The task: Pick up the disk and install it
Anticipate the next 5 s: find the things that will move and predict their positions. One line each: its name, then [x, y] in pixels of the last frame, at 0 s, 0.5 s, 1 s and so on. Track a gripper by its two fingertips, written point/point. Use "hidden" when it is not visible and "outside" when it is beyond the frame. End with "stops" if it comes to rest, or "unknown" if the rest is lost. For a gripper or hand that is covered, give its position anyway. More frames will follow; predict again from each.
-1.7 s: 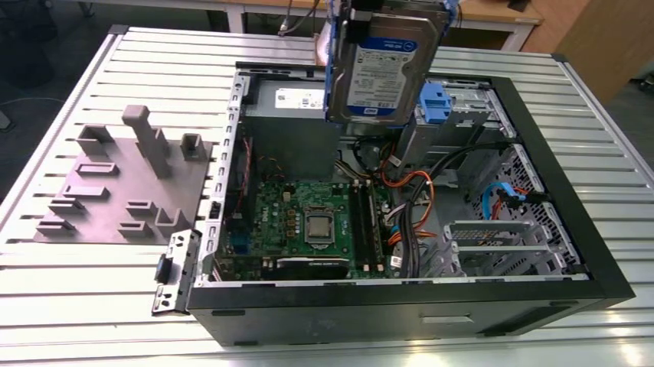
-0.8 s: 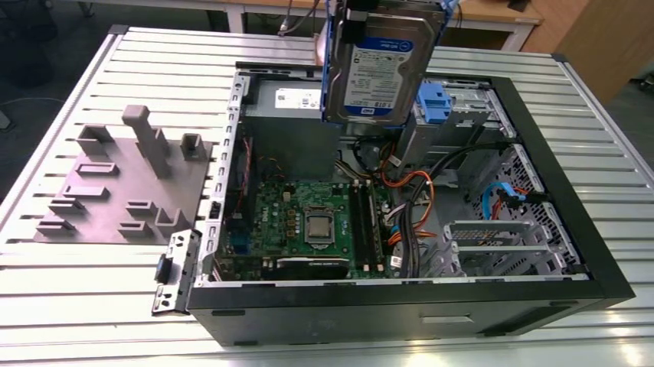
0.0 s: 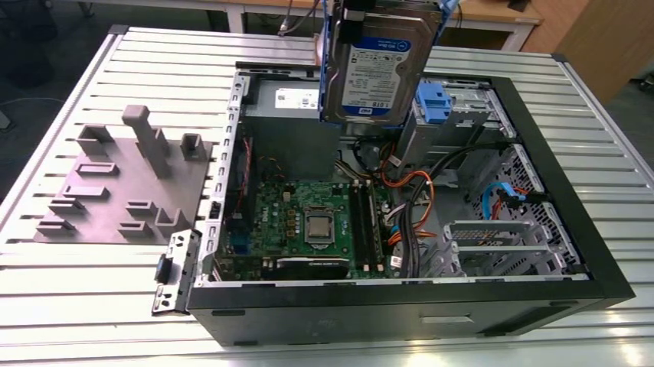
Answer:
hard disk in blue caddy: [374, 62] [372, 62] [372, 62] [371, 62] [367, 62] [364, 62] [362, 62] [362, 64] [362, 66] [363, 67] [365, 75]
gripper: [346, 26]/[347, 40] [344, 26]/[344, 40] [343, 26]/[344, 40] [343, 26]/[344, 40] [336, 25]/[336, 39] [334, 25]/[334, 39] [332, 25]/[332, 39] [332, 25]/[332, 39] [332, 28]/[332, 42] [332, 31]/[332, 45] [333, 37]/[333, 52]

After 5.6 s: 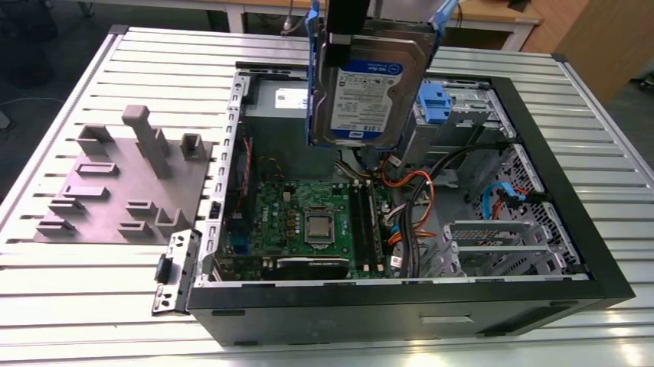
hard disk in blue caddy: [367, 84] [377, 88] [385, 92] [389, 96] [392, 101] [393, 106] [393, 106] [394, 107] [395, 110] [398, 117] [402, 124]
gripper: [334, 47]/[334, 63] [339, 53]/[340, 69] [355, 54]/[356, 71] [356, 58]/[357, 75] [357, 65]/[358, 83] [357, 68]/[358, 87] [357, 69]/[359, 87] [357, 69]/[359, 87] [357, 71]/[359, 90] [359, 80]/[360, 99] [361, 87]/[362, 107]

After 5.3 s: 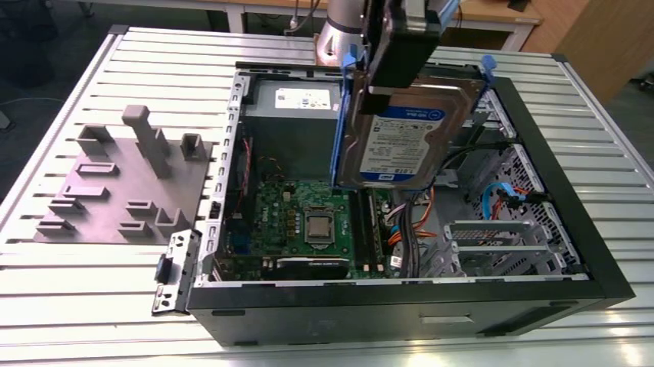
hard disk in blue caddy: [404, 128] [415, 133] [418, 137] [420, 141] [423, 147] [427, 154] [430, 161] [431, 162] [432, 163] [433, 166] [441, 171]
gripper: [369, 89]/[372, 109] [380, 93]/[383, 113] [381, 98]/[384, 119] [381, 103]/[385, 124] [383, 112]/[387, 134] [385, 120]/[389, 143] [390, 123]/[395, 147] [390, 124]/[395, 148] [390, 124]/[395, 148] [391, 126]/[395, 150] [393, 135]/[398, 161]

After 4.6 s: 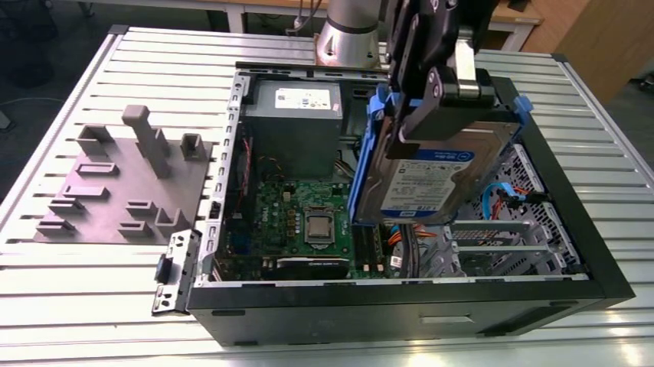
hard disk in blue caddy: [433, 166] [443, 172] [453, 178] [471, 180] [488, 181] [495, 181] [503, 182] [510, 183] [518, 183] [521, 183] [523, 183]
gripper: [391, 127]/[395, 151] [394, 137]/[399, 163] [409, 140]/[415, 166] [432, 142]/[439, 167] [451, 143]/[459, 168] [464, 145]/[473, 170] [475, 147]/[484, 172] [483, 148]/[493, 173] stops

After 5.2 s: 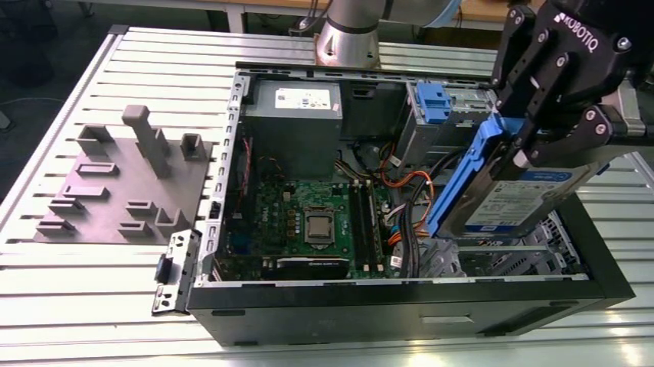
hard disk in blue caddy: [524, 183] [534, 184] [544, 185] [549, 187] [550, 189] [550, 192] [548, 194] [545, 197] [542, 199] [540, 201] [539, 203]
gripper: [490, 148]/[500, 173] [503, 149]/[514, 174] [512, 150]/[524, 175] [519, 153]/[531, 177] [519, 156]/[531, 180] [519, 158]/[532, 183] [518, 161]/[531, 186] [516, 165]/[528, 189] [514, 168]/[526, 192] [511, 172]/[522, 195] [510, 172]/[522, 196]

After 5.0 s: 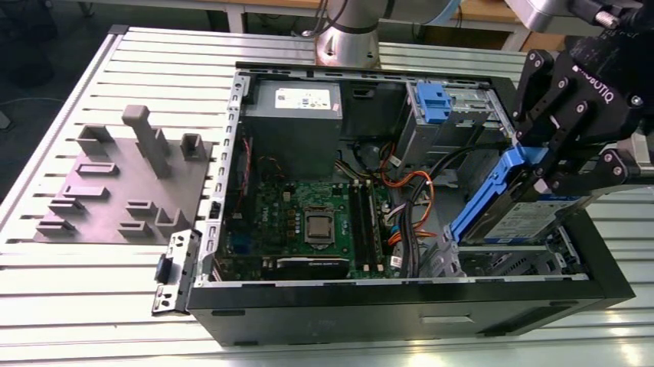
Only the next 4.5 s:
hard disk in blue caddy: [539, 203] [529, 212] [511, 227] [486, 248] [481, 252] stops
gripper: [510, 172]/[522, 196] [510, 173]/[522, 196] [509, 170]/[523, 200] [504, 173]/[520, 208] [501, 185]/[512, 211] [499, 198]/[504, 208] [497, 208]/[497, 208] [493, 213]/[493, 213] [489, 217]/[489, 218] [485, 222]/[485, 222]

